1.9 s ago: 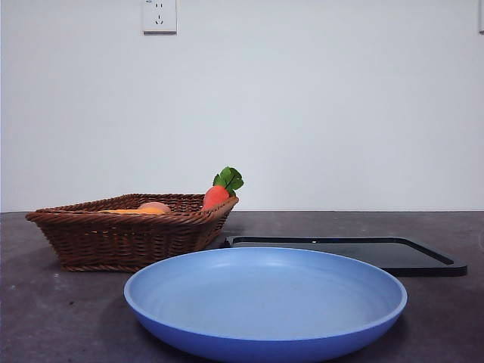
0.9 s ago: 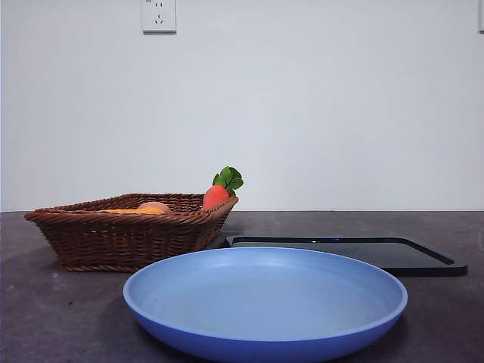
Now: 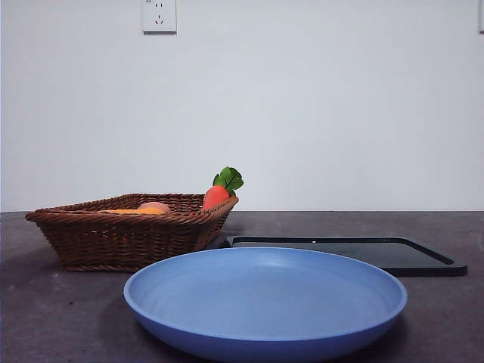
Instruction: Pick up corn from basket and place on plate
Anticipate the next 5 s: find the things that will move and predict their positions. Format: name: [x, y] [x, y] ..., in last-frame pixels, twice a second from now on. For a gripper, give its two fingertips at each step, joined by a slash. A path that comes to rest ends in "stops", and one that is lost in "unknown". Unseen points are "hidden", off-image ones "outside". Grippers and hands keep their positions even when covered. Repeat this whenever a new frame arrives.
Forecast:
blue plate: [265, 302] [265, 302] [265, 302] [265, 302] [265, 302] [271, 307] [293, 273] [323, 180] [345, 126] [350, 125] [351, 126]
left gripper: outside outside outside outside outside outside [14, 74]/[41, 39] [63, 112]/[105, 89] [110, 168]/[149, 161] [112, 219]/[152, 217] [111, 235]/[148, 234]
right gripper: outside outside [430, 99]/[464, 132] [377, 191]/[413, 216] [353, 262]/[376, 275] [359, 283]/[369, 288] [374, 247]/[383, 253] [405, 163]/[414, 171] [428, 121]/[436, 129] [432, 119]/[440, 128] [433, 119]/[440, 128]

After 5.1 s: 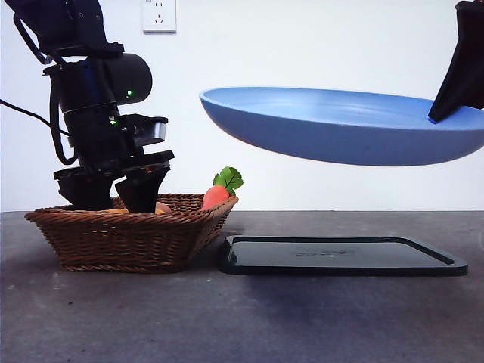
blue plate: [351, 126] [351, 129] [342, 154] [322, 204] [317, 203] [320, 202] [337, 217] [334, 217] [327, 241] stops
orange toy corn cob: [129, 225] [128, 217] [150, 178] [209, 111] [265, 161] [277, 180] [298, 197] [305, 202] [300, 228] stops
left gripper: [112, 236]/[147, 234] [117, 225]/[144, 227] [141, 184]/[169, 185] [194, 120]/[231, 110] [245, 170]/[289, 163] [247, 189]/[301, 177] [265, 121]/[305, 86] [256, 75]/[292, 35] [253, 73]/[287, 33] [246, 74]/[280, 36] [240, 76]/[271, 41]
right gripper: [433, 119]/[440, 128] [433, 122]/[440, 130] [425, 145]/[432, 153] [403, 195]/[410, 201] [396, 195]/[403, 200] [399, 194]/[406, 199] [414, 210]/[420, 215] [400, 212]/[407, 217] [388, 236]/[403, 241] [409, 164]/[438, 178] [404, 50]/[431, 72]

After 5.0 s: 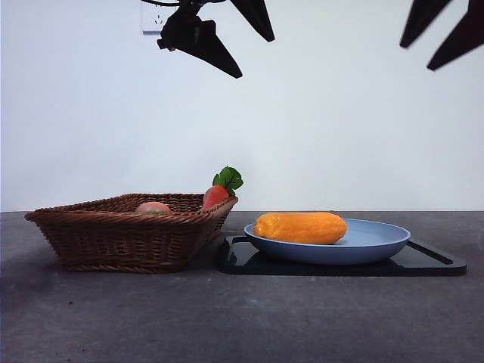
left gripper: [240, 76]/[271, 40] [247, 62]/[251, 60] [246, 63]/[250, 61] [243, 67]/[247, 64] outside outside outside outside outside outside outside
right gripper: [403, 46]/[430, 69] [429, 136]/[438, 141] [413, 125]/[421, 131] [393, 109]/[399, 114] [383, 99]/[390, 105] [380, 95]/[386, 101] [380, 95]/[386, 101] [380, 95]/[386, 101] [380, 95]/[386, 101] [378, 89]/[384, 95] outside

